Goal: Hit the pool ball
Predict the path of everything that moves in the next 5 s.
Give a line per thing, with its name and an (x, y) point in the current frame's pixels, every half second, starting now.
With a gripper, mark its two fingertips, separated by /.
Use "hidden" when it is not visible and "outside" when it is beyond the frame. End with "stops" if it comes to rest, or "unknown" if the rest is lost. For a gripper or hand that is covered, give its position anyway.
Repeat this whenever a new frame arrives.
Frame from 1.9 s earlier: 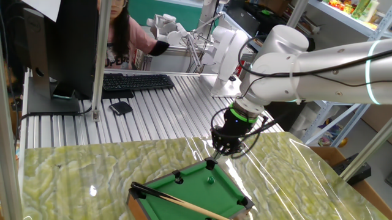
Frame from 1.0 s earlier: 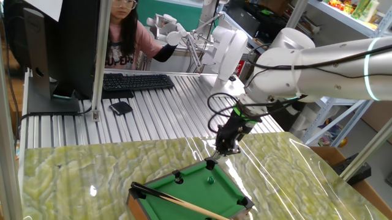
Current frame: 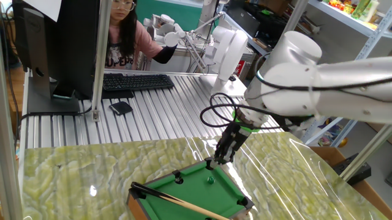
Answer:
gripper: (211, 168)/(211, 168) (210, 175)/(210, 175) (207, 183)/(207, 183) (202, 189)/(202, 189) (201, 190)/(201, 190) (200, 191)/(200, 191) (200, 191)/(200, 191) (197, 194)/(197, 194) stops

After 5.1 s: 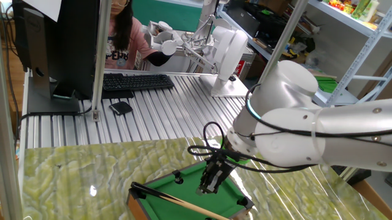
gripper: (197, 194)/(197, 194) (198, 194)/(198, 194) (197, 194)/(197, 194) (197, 193)/(197, 193) (196, 193)/(196, 193) (192, 189)/(192, 189) (186, 183)/(186, 183) (179, 177)/(179, 177) (175, 171)/(175, 171) (171, 163)/(171, 163) (168, 158)/(168, 158)

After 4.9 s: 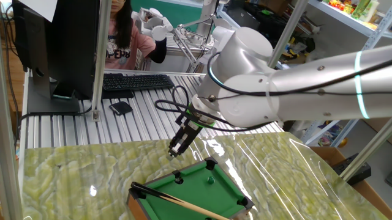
gripper: (168, 159)/(168, 159) (167, 157)/(167, 157) (169, 161)/(169, 161) (168, 161)/(168, 161) (169, 161)/(169, 161) (169, 161)/(169, 161) (168, 161)/(168, 161) (168, 161)/(168, 161) (165, 162)/(165, 162) (160, 167)/(160, 167) (157, 175)/(156, 175)

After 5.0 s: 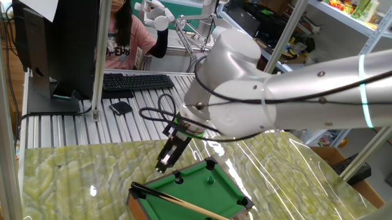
gripper: (157, 175)/(157, 175) (157, 179)/(154, 183) (155, 182)/(152, 186) (156, 184)/(153, 188) (155, 185)/(152, 189) (155, 184)/(150, 192) (154, 187)/(151, 191) (156, 185)/(150, 193) (155, 187)/(149, 196) (155, 190)/(149, 198) (154, 191)/(147, 199)

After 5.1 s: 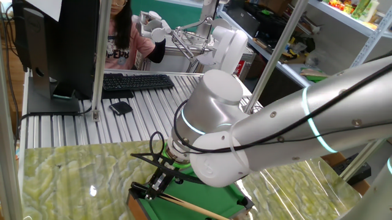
wooden pool cue with black handle: (182, 202) (179, 206) (182, 203) (187, 199) (190, 195) (194, 190) (197, 186) (197, 183) (193, 180) (185, 177) (183, 177)
gripper: (154, 191)/(148, 199) (153, 193)/(150, 196) (154, 191)/(152, 194) (157, 187)/(156, 191) (158, 186)/(157, 190) (163, 185)/(163, 189) (164, 186)/(164, 191) (166, 189)/(168, 193) (168, 189)/(172, 193) (170, 190)/(175, 193) (174, 191)/(180, 193)

